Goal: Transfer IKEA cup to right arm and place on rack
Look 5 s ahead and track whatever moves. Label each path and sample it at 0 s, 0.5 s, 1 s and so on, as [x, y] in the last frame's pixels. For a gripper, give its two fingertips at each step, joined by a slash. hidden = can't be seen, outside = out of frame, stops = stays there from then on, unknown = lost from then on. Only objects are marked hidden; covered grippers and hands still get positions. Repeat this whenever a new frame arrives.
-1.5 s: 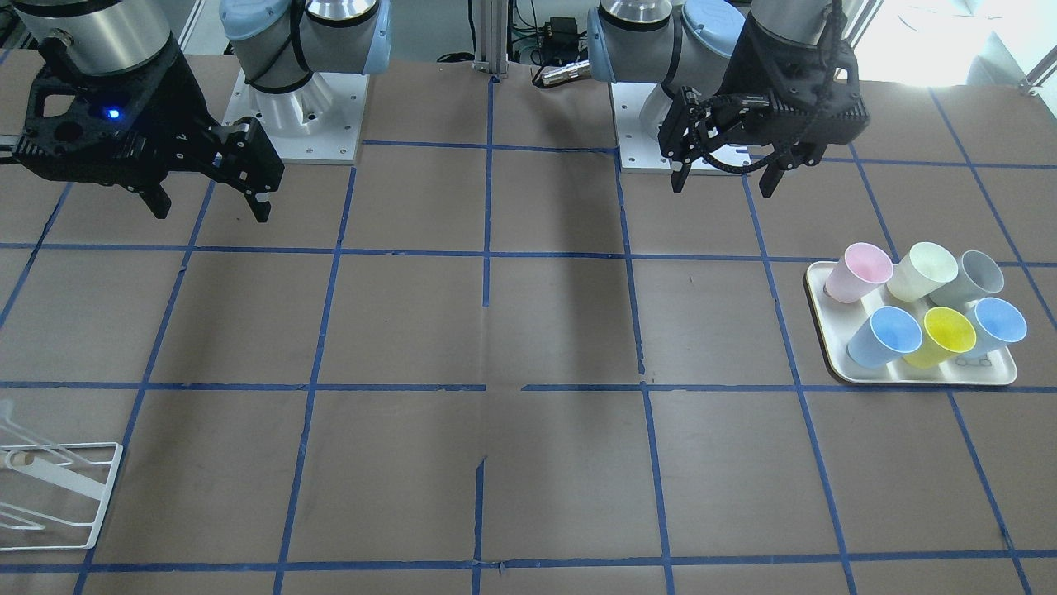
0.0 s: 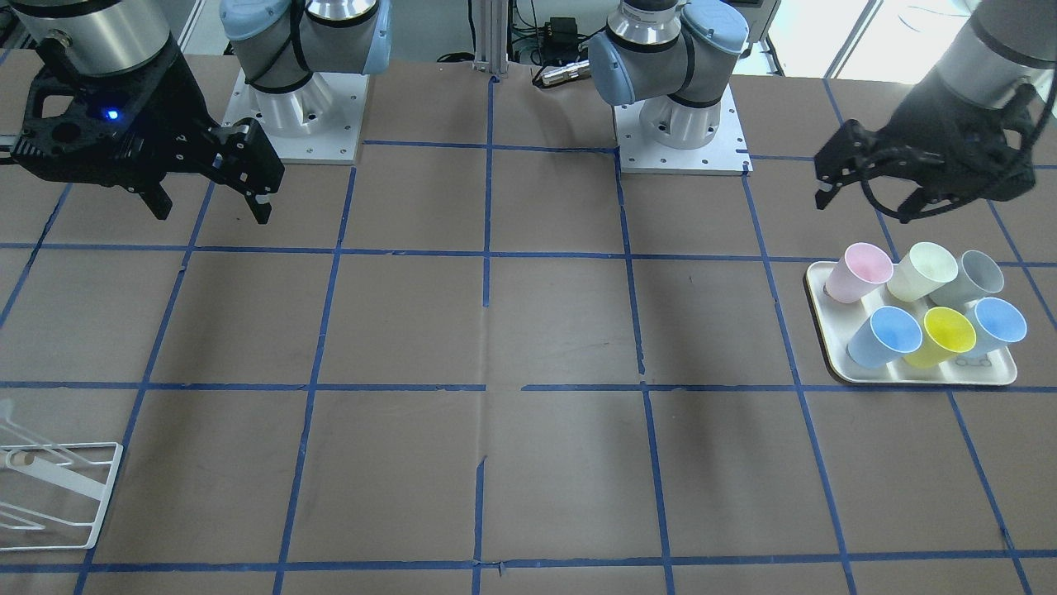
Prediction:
robot's left gripper: [894, 217]/[818, 205] [1011, 264]/[940, 247] [1035, 324]/[969, 310] [1023, 338]/[964, 325] [1001, 340]/[946, 326] [996, 342]/[942, 327] [995, 343]/[944, 327] [993, 343]/[942, 327] [1000, 340]/[947, 324] [1002, 344]/[949, 324] [995, 348]/[946, 327]

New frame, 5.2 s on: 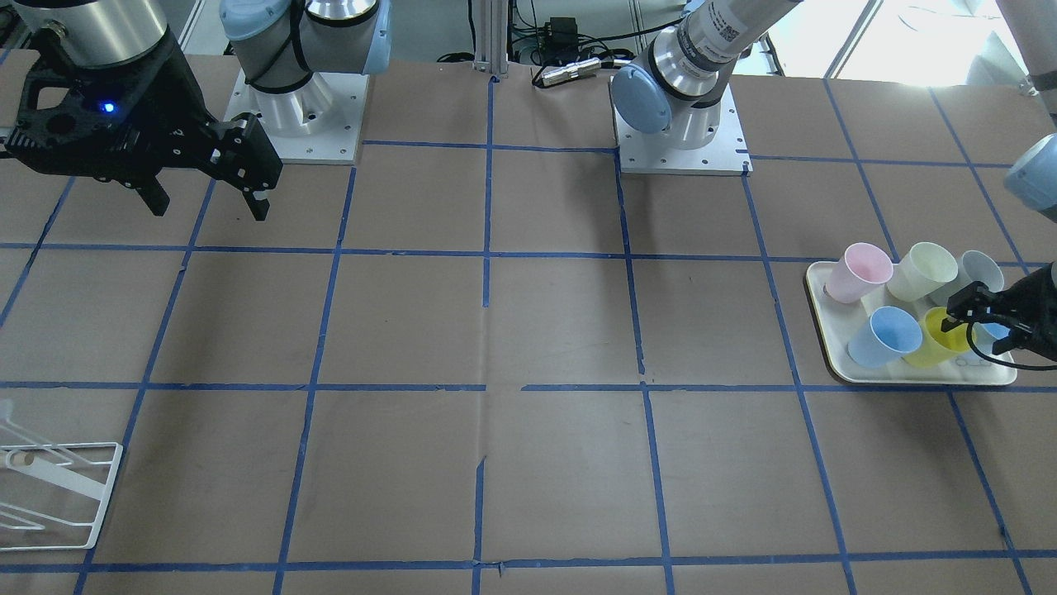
yellow cup: [941, 337] [941, 336] [940, 334] [951, 335] [933, 321] [862, 282] [791, 243] [658, 198] [567, 150] [512, 101] [481, 73]
robot's left gripper: [991, 349]/[944, 328] [977, 351]/[941, 334] [962, 346]/[953, 342] [976, 345]/[974, 344] [998, 343]/[995, 342] [953, 312]/[951, 311] [806, 263]/[806, 261] [680, 221]/[680, 219] [570, 171]/[570, 169] [527, 129]/[527, 127] [477, 95]/[477, 92]
robot's right gripper: [257, 210]/[166, 205] [257, 210]/[166, 205] [257, 210]/[166, 205] [257, 210]/[166, 205] [262, 208]/[177, 202] [274, 183]/[212, 180] [231, 154]/[200, 157] [260, 79]/[256, 92] [307, 42]/[314, 66] [350, 47]/[353, 66] [369, 82]/[383, 75]

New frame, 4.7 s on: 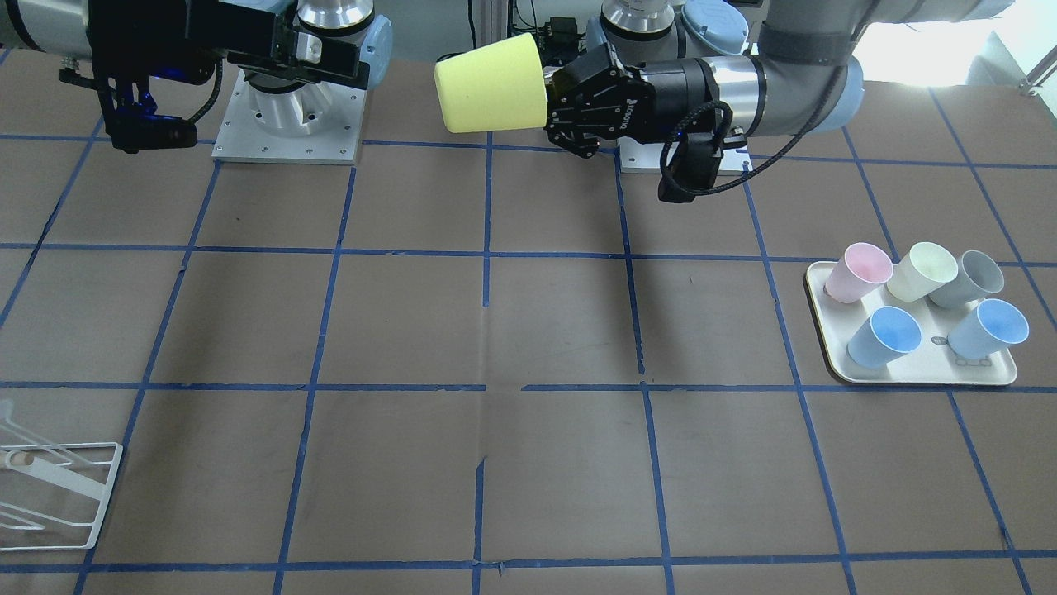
yellow cup: [492, 84] [475, 68] [459, 51] [451, 43] [451, 43] [451, 44] [451, 45] [443, 51] [383, 86] [323, 122] [237, 169]
robot's left gripper: [500, 113]/[500, 110] [469, 86]/[469, 84] [459, 74]/[459, 71] [458, 72]/[458, 70] [458, 72]/[458, 69] [458, 73]/[458, 70] [458, 75]/[459, 72] [458, 79]/[459, 69] [462, 86]/[464, 56] [498, 106]/[506, 51] [598, 139]/[604, 87]
robot's right gripper: [357, 60]/[367, 73] [375, 83]/[388, 69] [402, 65]/[406, 48] [406, 47]/[408, 36] [405, 36]/[408, 32] [423, 33]/[421, 33] [433, 40]/[430, 41] [429, 41]/[427, 43] [423, 43]/[422, 46] [340, 85]/[340, 87] [235, 155]/[207, 152]

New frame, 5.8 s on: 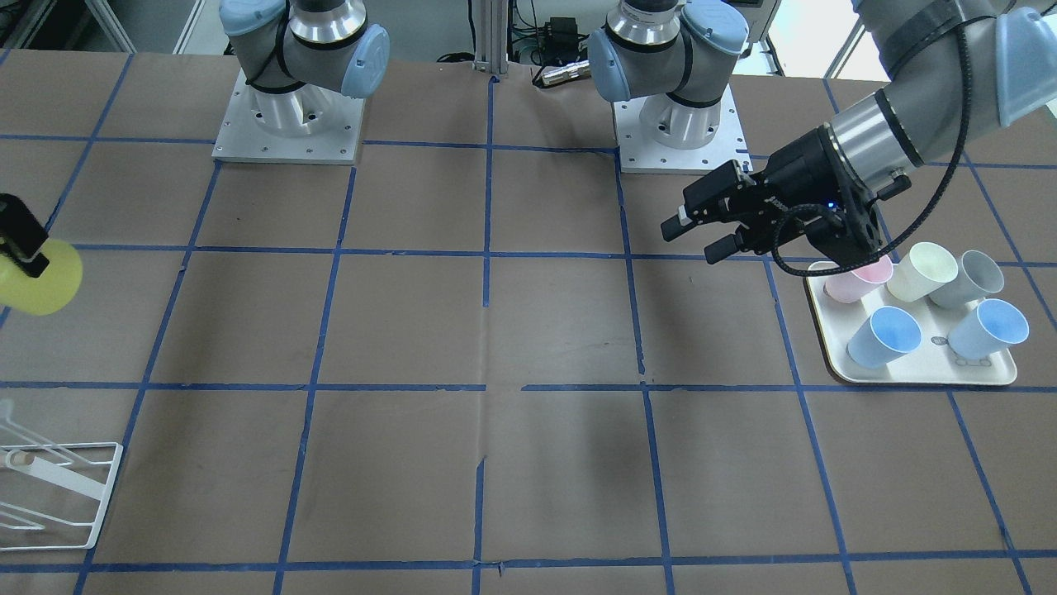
yellow cup: [36, 276] [15, 337] [3, 385] [6, 407] [13, 420] [23, 422] stops
robot's left gripper: [702, 257]/[662, 236] [740, 262]/[669, 255] [747, 240]/[670, 239] [760, 233]/[683, 228] [758, 227]/[682, 219] [758, 226]/[682, 218] [768, 225]/[690, 218] [794, 226]/[711, 222] [803, 224]/[719, 222] stops
robot's right gripper: [36, 263]/outside outside outside outside [2, 413]/outside [8, 409]/outside [6, 348]/outside [51, 221]/outside [103, 175]/[20, 162] [261, 163]/[177, 157] [323, 155]/[238, 155]

